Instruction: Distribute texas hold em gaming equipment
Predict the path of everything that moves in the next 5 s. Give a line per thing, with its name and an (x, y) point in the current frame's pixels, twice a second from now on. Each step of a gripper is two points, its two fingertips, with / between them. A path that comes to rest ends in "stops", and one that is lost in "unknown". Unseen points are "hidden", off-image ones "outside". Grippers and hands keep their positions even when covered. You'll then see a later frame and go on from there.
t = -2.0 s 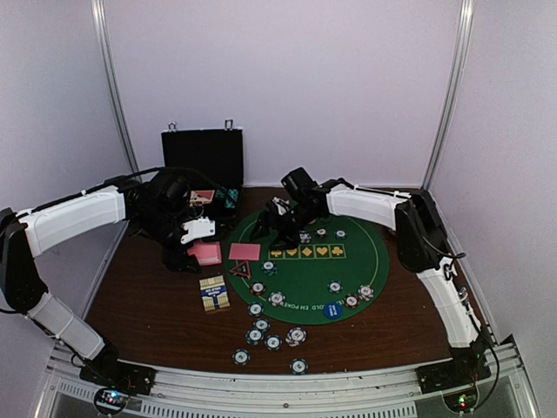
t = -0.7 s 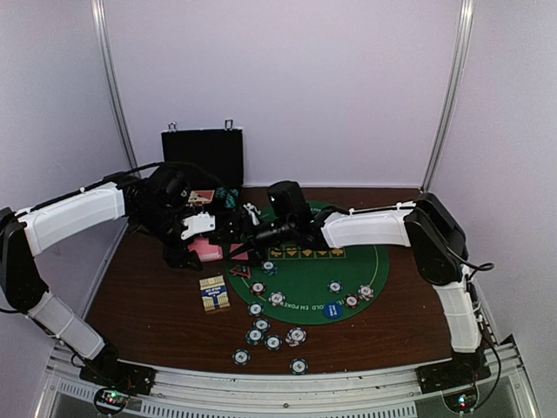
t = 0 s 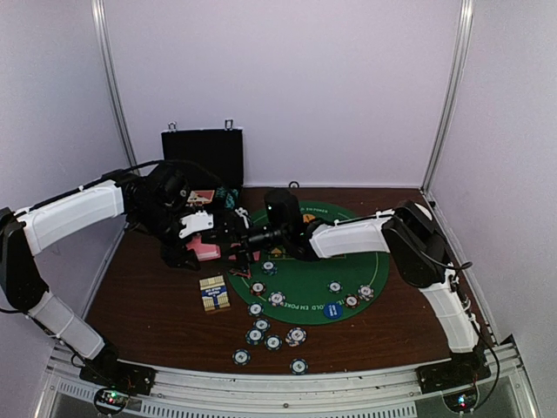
robot's left gripper: (198, 248)/(199, 268) (202, 245)/(203, 265) (204, 243)/(205, 263) (205, 230)/(208, 261) (211, 239)/(212, 269) (212, 243)/(212, 264) stops
robot's right gripper: (203, 242)/(212, 263) (206, 242)/(213, 262) (203, 244)/(203, 248) (211, 256)/(212, 260) (204, 251)/(205, 255) (204, 252)/(205, 256) (206, 247)/(212, 260) (210, 249)/(219, 261) (223, 247)/(229, 255) (224, 243)/(226, 248) (221, 244)/(221, 244)

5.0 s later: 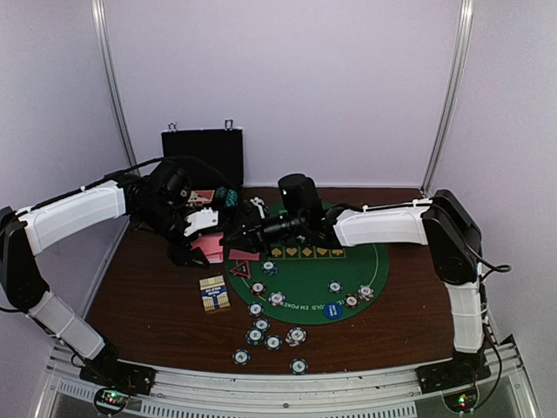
red-backed playing card: (209, 244) (227, 246) (287, 205) (303, 214) (306, 221) (306, 222) hidden hidden hidden hidden hidden
robot's right gripper: (221, 244)/(221, 244) (246, 245)/(246, 245) (308, 198)/(308, 198) (316, 212)/(316, 212) (314, 205)/(325, 215) (292, 196)/(312, 209) (232, 241)/(250, 255) (218, 242)/(234, 258) (206, 242)/(221, 259) (205, 245)/(218, 260) (223, 241)/(233, 253)

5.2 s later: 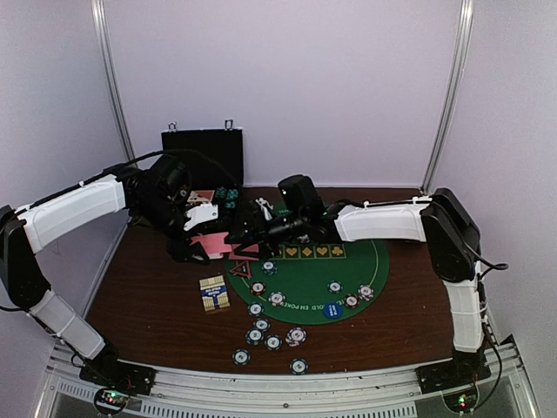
red-backed playing card: (213, 244) (213, 243) (227, 241) (289, 244) (321, 284) (327, 293) stops
robot's right gripper: (226, 241)/(236, 252) (223, 237)/(227, 244) (233, 243)/(233, 243) (305, 242)/(305, 242) (333, 277)/(334, 278) (333, 260)/(350, 265) (252, 239)/(272, 254) (211, 242)/(227, 260) (201, 246)/(214, 263) (212, 246)/(220, 258) (223, 245)/(230, 254)

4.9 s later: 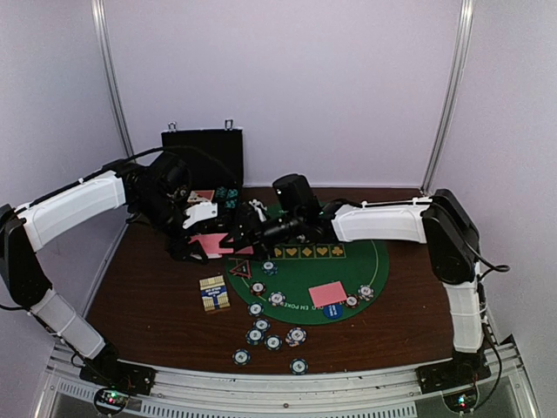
red-backed playing card: (215, 243) (215, 242) (219, 232) (247, 218) (248, 227) (247, 242) (248, 248) stops
robot's right gripper: (222, 245)/(229, 255) (224, 240)/(227, 246) (227, 235)/(227, 235) (265, 218)/(265, 218) (257, 229)/(257, 229) (251, 235)/(259, 242) (252, 220)/(269, 233) (218, 238)/(234, 252) (208, 246)/(224, 261) (199, 243)/(211, 259) (203, 242)/(212, 256)

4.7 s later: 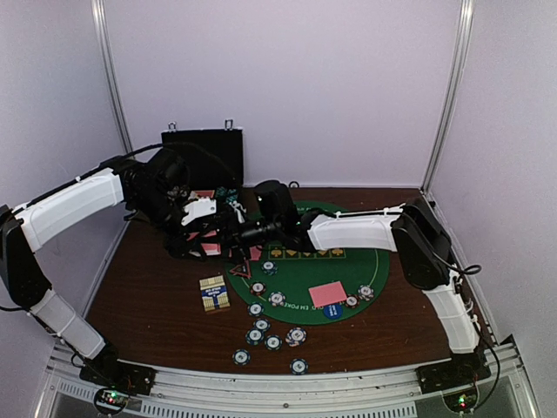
red-backed playing card: (203, 241) (211, 241) (214, 240) (234, 227) (275, 213) (304, 214) (304, 221) (304, 221) hidden hidden hidden
robot's right gripper: (197, 240)/(208, 257) (212, 241)/(220, 252) (223, 238)/(228, 245) (232, 237)/(232, 237) (303, 194)/(303, 194) (313, 212)/(315, 214) (310, 203)/(330, 216) (271, 206)/(291, 222) (219, 239)/(239, 256) (205, 237)/(223, 256) (199, 240)/(213, 256)

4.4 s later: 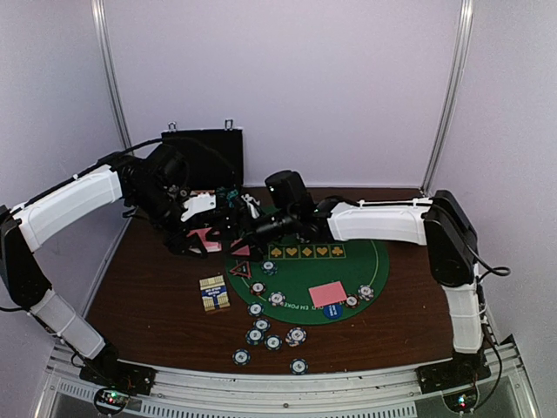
red-backed playing card: (203, 239) (208, 238) (213, 238) (217, 237) (235, 232) (284, 255) (318, 284) (324, 294) stops
robot's right gripper: (207, 238)/(225, 256) (198, 240)/(212, 257) (215, 239)/(225, 250) (226, 237)/(230, 242) (235, 239)/(235, 239) (305, 250)/(305, 250) (328, 283)/(331, 285) (323, 266)/(351, 274) (263, 264)/(296, 271) (232, 238)/(254, 252) (209, 239)/(226, 254)

